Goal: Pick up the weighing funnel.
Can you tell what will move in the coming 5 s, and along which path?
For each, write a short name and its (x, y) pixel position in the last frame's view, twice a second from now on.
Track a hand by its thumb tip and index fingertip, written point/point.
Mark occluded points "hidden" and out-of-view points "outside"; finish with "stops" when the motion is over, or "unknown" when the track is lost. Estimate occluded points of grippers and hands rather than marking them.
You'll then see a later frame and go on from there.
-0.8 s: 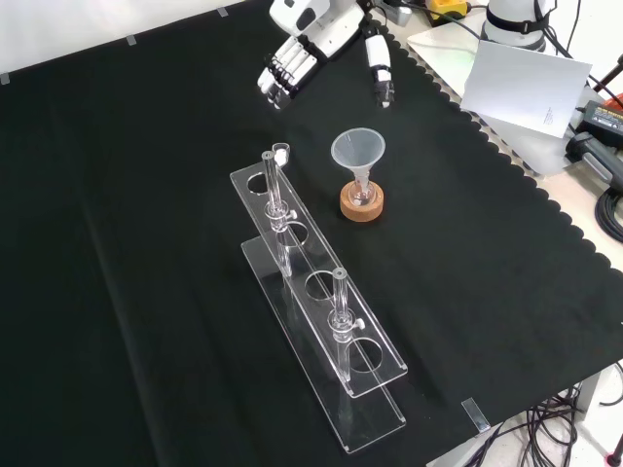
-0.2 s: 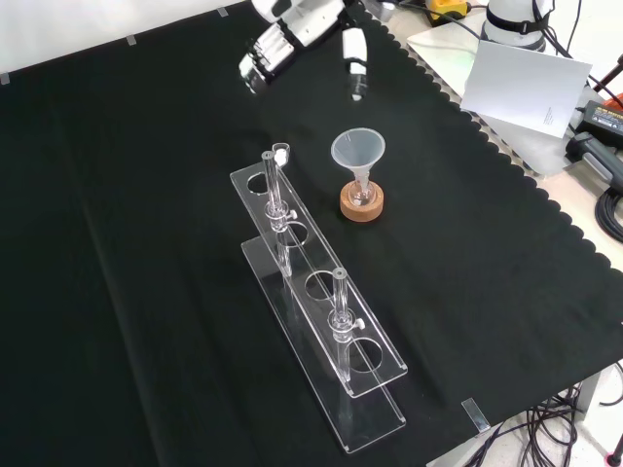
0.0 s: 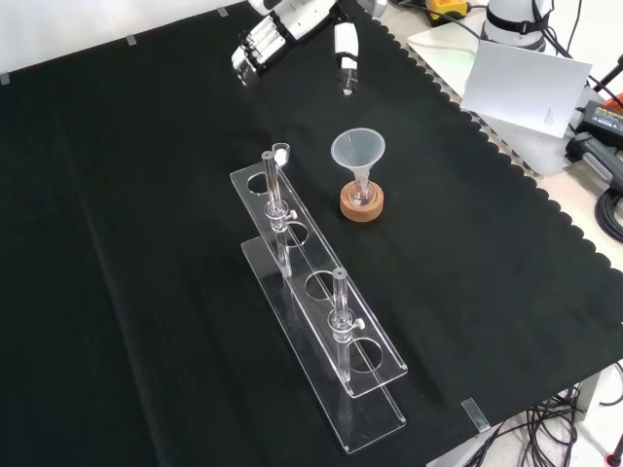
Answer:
white five-fingered robot hand: (348, 93)/(247, 86) (327, 87)/(233, 77) (307, 103)/(219, 80) (305, 122)/(227, 100) (304, 139)/(235, 119) (317, 155)/(250, 143) (322, 157)/(257, 150) (320, 157)/(261, 154) (314, 159)/(261, 156) (309, 160)/(260, 158) (305, 160)/(259, 158)

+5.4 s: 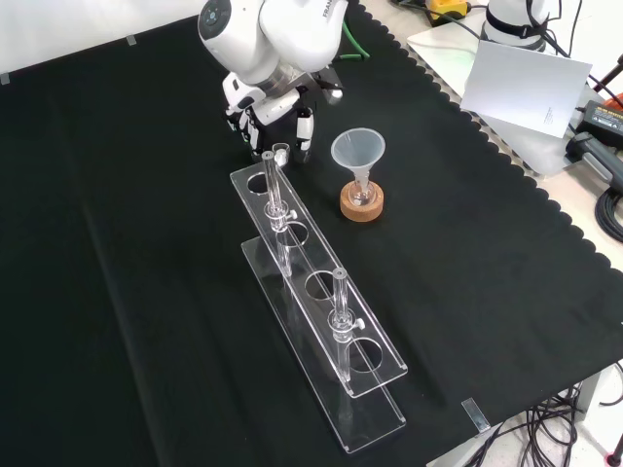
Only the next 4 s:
small glass weighing funnel: (281, 161) (282, 161) (283, 161) (280, 159) (278, 154) (274, 147) (275, 140) (275, 128) (273, 114)
white five-fingered robot hand: (302, 161)/(258, 159) (298, 161)/(266, 157) (298, 161)/(273, 155) (294, 159)/(271, 152) (291, 154)/(268, 146) (289, 147)/(265, 139) (290, 140)/(264, 132) (291, 128)/(262, 120) (290, 114)/(261, 106)

